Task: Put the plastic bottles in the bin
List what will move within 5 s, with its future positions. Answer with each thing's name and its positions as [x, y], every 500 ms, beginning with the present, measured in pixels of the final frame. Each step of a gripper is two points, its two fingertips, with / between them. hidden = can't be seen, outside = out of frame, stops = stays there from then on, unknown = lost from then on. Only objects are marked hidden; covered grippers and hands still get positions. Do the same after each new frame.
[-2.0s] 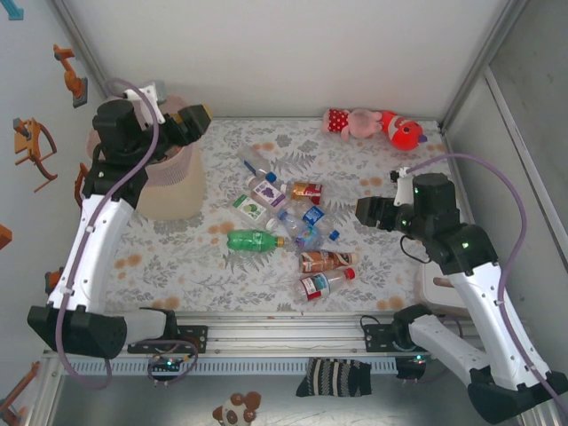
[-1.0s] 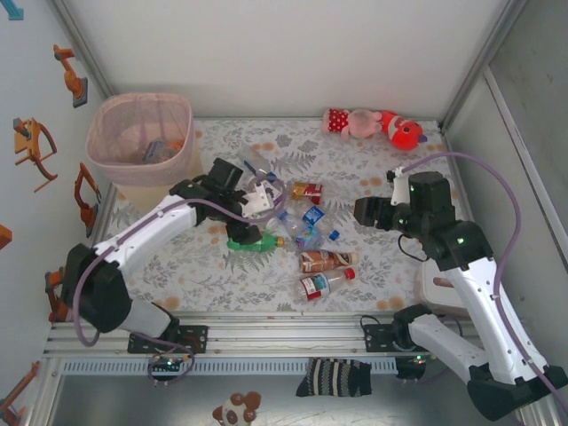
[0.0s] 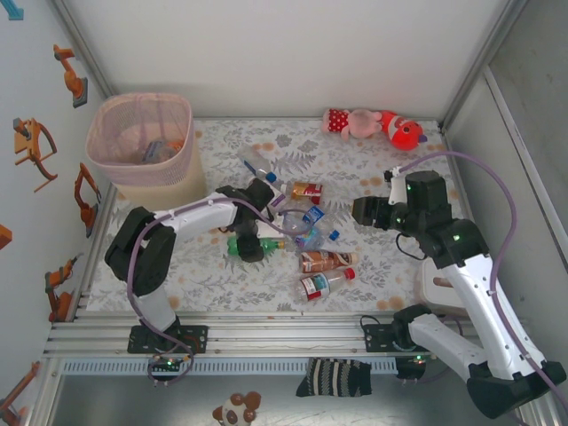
green bottle with yellow cap: [254, 245] [254, 246] [255, 245] [235, 202] [215, 159] [182, 118] [134, 117] [128, 137] [130, 149] stops
robot's left gripper: [255, 235]/[256, 256] [252, 241]/[253, 258] [253, 241]/[254, 257] [256, 222]/[259, 239] [244, 168]/[252, 188] [170, 111]/[189, 126] [117, 116]/[139, 123] [117, 134]/[137, 137] [120, 140]/[144, 143] [115, 129]/[142, 132] [136, 132]/[161, 134]
robot's right gripper: [355, 205]/[378, 206] [355, 207]/[377, 207] [355, 207]/[378, 207] [358, 204]/[380, 205] [359, 203]/[381, 203] [359, 201]/[382, 201] [359, 202]/[382, 201] [357, 201]/[380, 201] [356, 201]/[379, 200] [357, 202]/[380, 203] [363, 219]/[383, 232]

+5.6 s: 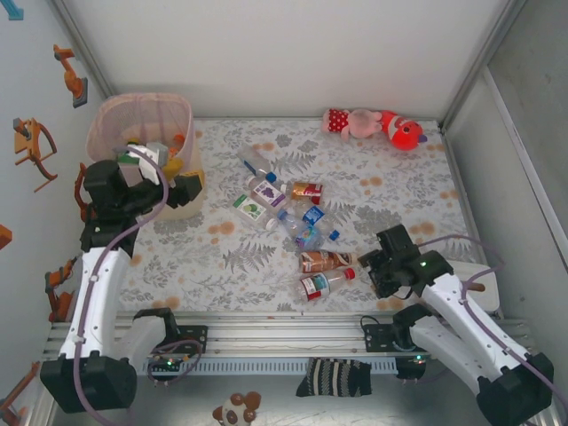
clear bottle with red cap: [324, 283] [324, 283] [324, 283] [331, 274] [338, 264] [338, 243] [320, 222] [329, 223] [329, 217] [329, 211] [284, 164]
robot's left gripper: [183, 162]/[202, 174] [185, 162]/[203, 176] [185, 161]/[203, 176] [185, 162]/[204, 176] [191, 164]/[209, 178] [232, 173]/[243, 188] [289, 193]/[295, 213] [332, 204]/[330, 231] [339, 219]/[335, 243] [336, 218]/[334, 239] [286, 173]/[294, 190]
robot's right gripper: [362, 266]/[371, 285] [348, 269]/[356, 285] [348, 268]/[354, 282] [348, 271]/[352, 281] [360, 253]/[365, 261] [350, 202]/[358, 206] [323, 181]/[329, 177] [325, 186]/[328, 178] [339, 178]/[343, 169] [339, 180]/[346, 164] [348, 182]/[364, 159]

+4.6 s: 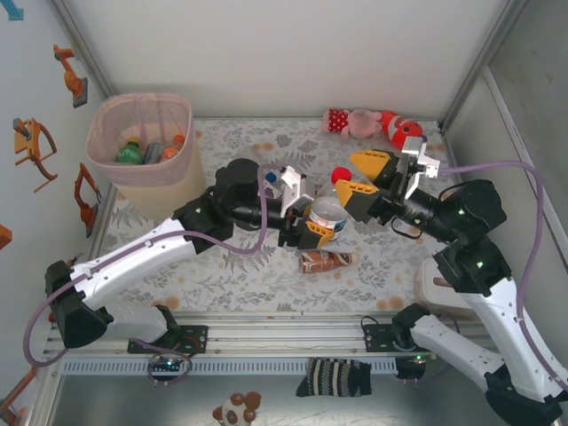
clear bottle with red cap: [329, 210] [261, 151] [160, 100] [130, 107] [130, 122] [146, 126] [162, 130] stops
robot's left gripper: [332, 215]/[331, 236] [265, 159]/[276, 173] [162, 116]/[179, 115] [141, 125]/[154, 115] [142, 140]/[153, 123] [143, 153]/[153, 131] [141, 147]/[152, 125] [147, 129]/[158, 110] [142, 137]/[154, 122] [139, 151]/[151, 136] [139, 159]/[151, 143]
robot's right gripper: [339, 182]/[351, 158] [348, 182]/[364, 159] [348, 181]/[364, 160] [350, 181]/[368, 160] [358, 186]/[376, 166] [360, 188]/[379, 168] [360, 183]/[380, 168] [352, 181]/[374, 179] [361, 208]/[378, 226] [368, 235]/[378, 257] [353, 242]/[359, 261]

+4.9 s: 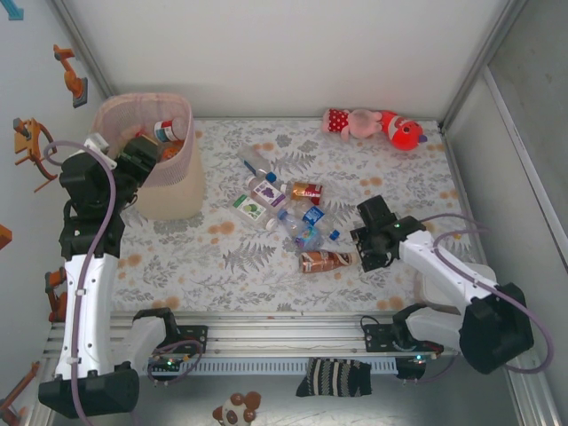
brown coffee bottle: [327, 261] [326, 263] [328, 267] [332, 263] [340, 226] [315, 209] [312, 206] [309, 204] [306, 201] [254, 153] [135, 100]
robot's left gripper: [139, 157]/[151, 141] [139, 165]/[151, 149] [142, 167]/[153, 151] [152, 162]/[162, 150] [219, 154]/[230, 154] [280, 182]/[287, 204] [307, 197]/[311, 228] [312, 199]/[314, 223] [308, 198]/[311, 218] [253, 156]/[267, 168] [141, 117]/[159, 112]
robot's right gripper: [356, 242]/[363, 262] [347, 245]/[352, 263] [349, 253]/[351, 266] [355, 249]/[357, 259] [358, 195]/[364, 203] [319, 173]/[324, 171] [308, 179]/[311, 171] [306, 181]/[309, 172] [309, 185]/[316, 165] [322, 176]/[336, 157] [321, 175]/[336, 157]

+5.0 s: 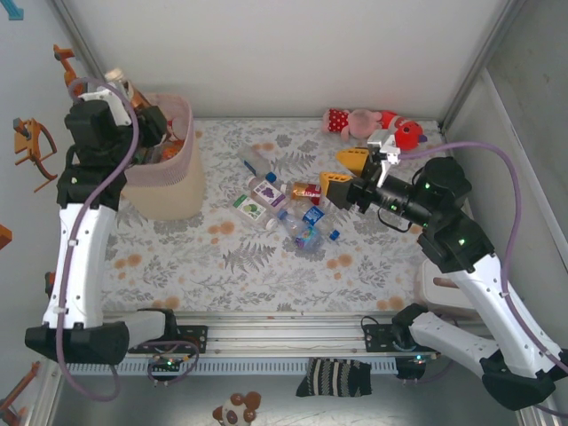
brown coffee bottle: [135, 100] [137, 120] [140, 141] [141, 148] [143, 151] [143, 152] [143, 152] [143, 152] [143, 152] hidden hidden
robot's left gripper: [140, 117]/[158, 112] [125, 125]/[140, 117] [139, 155]/[155, 148] [133, 157]/[158, 147] [127, 143]/[153, 133] [138, 144]/[164, 133] [147, 147]/[171, 137] [146, 148]/[170, 138] [147, 148]/[171, 138] [158, 143]/[179, 138] [220, 153]/[235, 165]
robot's right gripper: [321, 175]/[336, 157] [323, 175]/[338, 158] [325, 176]/[340, 159] [326, 174]/[342, 159] [326, 166]/[345, 160] [316, 188]/[334, 188] [322, 229]/[336, 219] [329, 238]/[339, 228] [332, 241]/[337, 236] [333, 234]/[338, 228] [323, 237]/[325, 227]

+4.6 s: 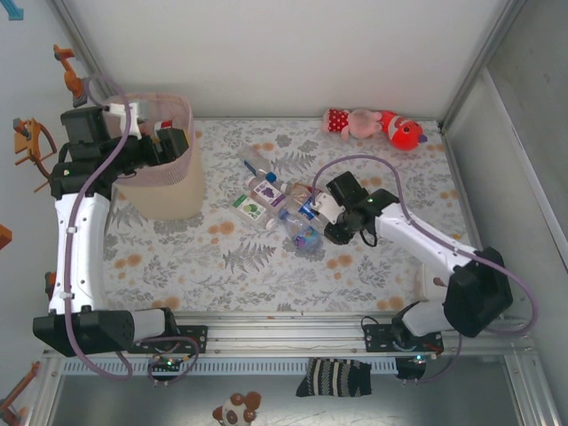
clear bottle with blue label: [313, 212] [303, 221] [293, 229] [282, 238] [279, 243] [278, 245] [276, 239] [269, 224] [224, 164] [193, 149] [168, 149]
robot's left gripper: [167, 141]/[188, 139] [232, 163]/[246, 177] [268, 205]/[274, 224] [276, 218]/[281, 232] [279, 227]/[281, 243] [282, 237]/[282, 252] [282, 242]/[282, 252] [272, 227]/[273, 238] [225, 164]/[235, 172] [141, 117]/[157, 119] [123, 135]/[139, 135]
robot's right gripper: [331, 234]/[336, 227] [322, 236]/[323, 225] [316, 219]/[314, 209] [314, 215]/[311, 206] [312, 219]/[308, 210] [310, 224]/[307, 215] [312, 225]/[308, 216] [318, 222]/[318, 197] [321, 221]/[326, 194] [320, 216]/[328, 189] [317, 216]/[326, 188]

